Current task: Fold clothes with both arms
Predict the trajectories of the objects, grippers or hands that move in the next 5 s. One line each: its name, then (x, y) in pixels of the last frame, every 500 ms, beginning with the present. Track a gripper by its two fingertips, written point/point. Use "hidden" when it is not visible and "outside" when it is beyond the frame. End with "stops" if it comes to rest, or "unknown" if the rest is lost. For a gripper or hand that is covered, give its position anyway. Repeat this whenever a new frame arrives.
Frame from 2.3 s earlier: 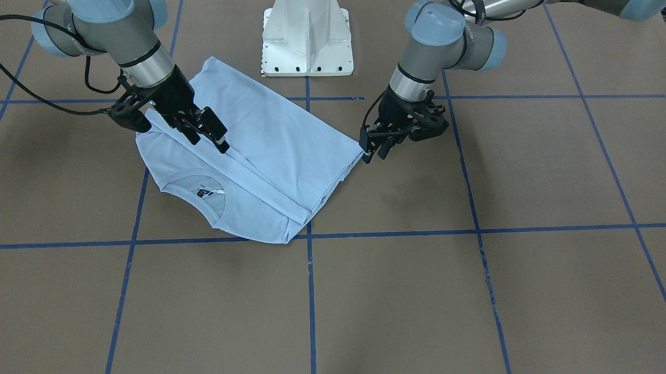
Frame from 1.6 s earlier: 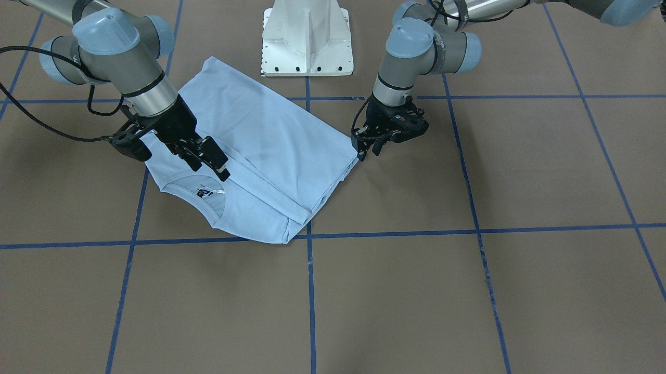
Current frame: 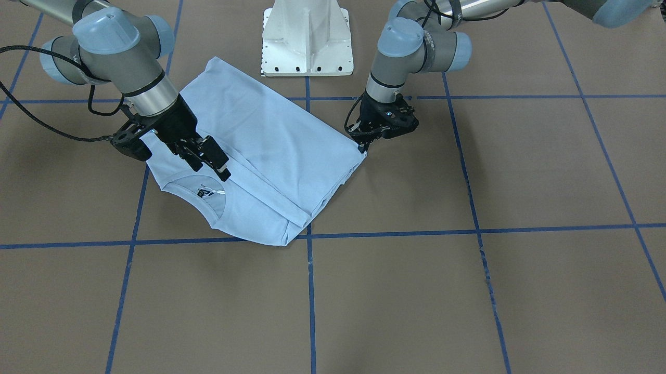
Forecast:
light blue T-shirt: (250, 156) (272, 180) (295, 204) (317, 227) stops
robot's left gripper: (361, 154)/(361, 154) (402, 200)/(401, 200) (397, 281)/(396, 281) (403, 318)/(403, 318) (398, 304)/(387, 307) (406, 277)/(395, 279) stops
robot's right gripper: (227, 179)/(201, 170) (245, 181)/(221, 179) (256, 180)/(233, 181) (260, 178)/(236, 179) (284, 168)/(254, 172) (298, 151)/(270, 165) (308, 134)/(285, 150) (306, 125)/(288, 137) (299, 129)/(285, 138) (293, 132)/(292, 132) (275, 132)/(274, 132)

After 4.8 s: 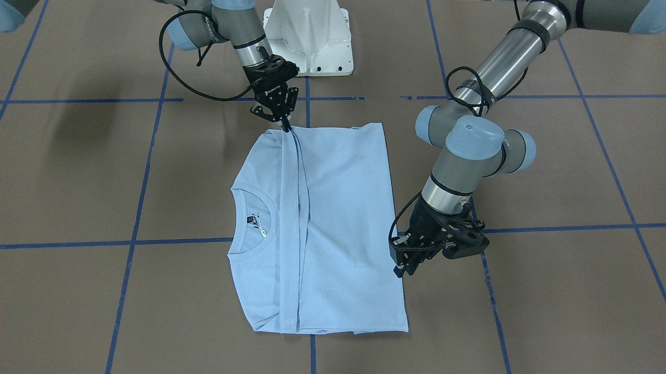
light blue T-shirt: (321, 231) (314, 228) (312, 226) stops
robot's right gripper: (281, 132)/(281, 133) (265, 132)/(264, 132) (245, 130)/(241, 131) (240, 128)/(234, 130) (275, 142)/(269, 144) (278, 152)/(271, 155) (280, 154)/(267, 159) (275, 156)/(270, 158) (269, 159)/(269, 159) (251, 161)/(251, 161) (243, 157)/(243, 157)

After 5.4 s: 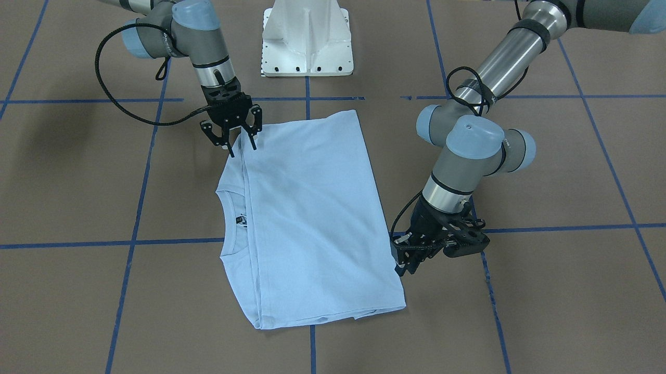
robot's left gripper: (409, 273)/(399, 275) (409, 273)/(399, 275) (409, 273)/(399, 275) (409, 273)/(399, 275) (410, 272)/(399, 274) (410, 272)/(399, 274) (410, 272)/(399, 274) (404, 266)/(393, 269) (376, 208)/(366, 209) (364, 147)/(354, 149) (356, 111)/(345, 114)
robot's right gripper: (253, 151)/(236, 157) (261, 145)/(235, 149) (260, 144)/(236, 143) (254, 143)/(232, 139) (251, 144)/(230, 139) (246, 143)/(238, 141) (246, 138)/(246, 138) (244, 132)/(243, 132) (241, 125)/(240, 125) stops

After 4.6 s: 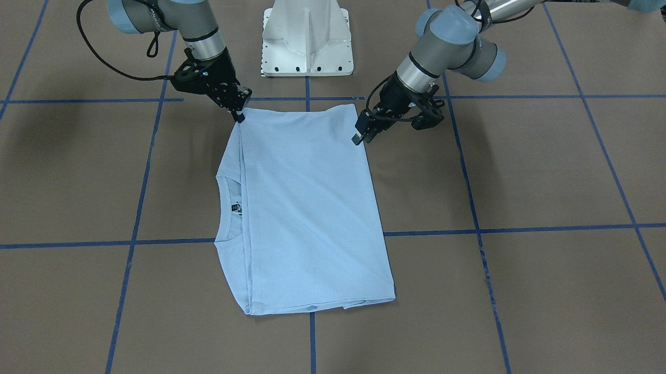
robot's left gripper: (363, 140)/(353, 142) (356, 109)/(345, 113) (356, 106)/(344, 109) (355, 106)/(343, 109) (353, 105)/(343, 108) (347, 106)/(347, 106) (346, 102)/(346, 102) (356, 103)/(345, 107) (358, 109)/(348, 112) (352, 111)/(344, 114) (345, 111)/(345, 111)

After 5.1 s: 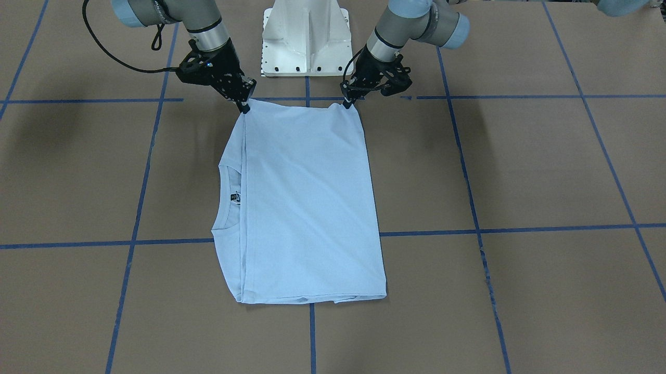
light blue T-shirt: (301, 206) (292, 184) (290, 180) (289, 181) (287, 196) (285, 212) (283, 219) (282, 222) (281, 224) stops
robot's left gripper: (345, 110)/(345, 110) (345, 99)/(345, 99) (347, 93)/(347, 93) (340, 108)/(339, 108) (346, 136)/(345, 136) (352, 175)/(351, 175) (355, 204)/(354, 204) (350, 227)/(349, 227) (360, 248)/(356, 249) (398, 273)/(366, 281) (408, 257)/(374, 261)
robot's right gripper: (246, 114)/(246, 113) (247, 89)/(246, 88) (245, 86)/(244, 85) (233, 97)/(233, 97) (229, 143)/(228, 143) (227, 187)/(226, 186) (224, 219)/(223, 219) (224, 225)/(223, 225) (218, 244)/(217, 244) (207, 294)/(182, 283) (217, 270)/(184, 260)

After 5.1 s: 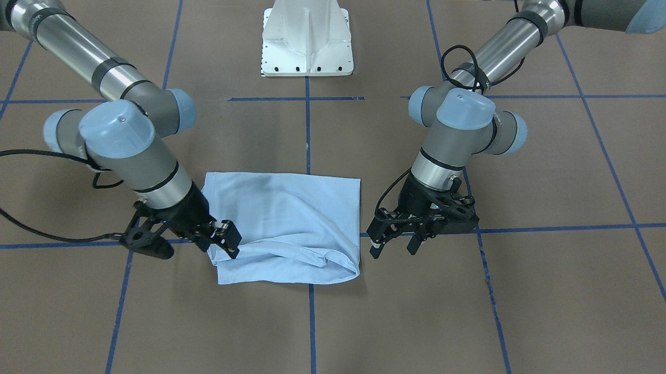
robot's left gripper: (409, 255)/(375, 258) (415, 252)/(381, 254) (419, 254)/(385, 257) (429, 260)/(395, 264) (427, 260)/(393, 264) (375, 240)/(343, 242) (315, 233)/(305, 233) (306, 250)/(306, 250) (346, 307)/(346, 307) (404, 338)/(404, 338) (540, 287)/(540, 287)
robot's right gripper: (234, 257)/(204, 250) (277, 226)/(276, 226) (285, 236)/(285, 236) (260, 279)/(260, 279) (179, 328)/(179, 328) (127, 318)/(127, 318) (101, 295)/(101, 295) (100, 290)/(100, 290) (106, 285)/(106, 285) (92, 284)/(92, 284) outside

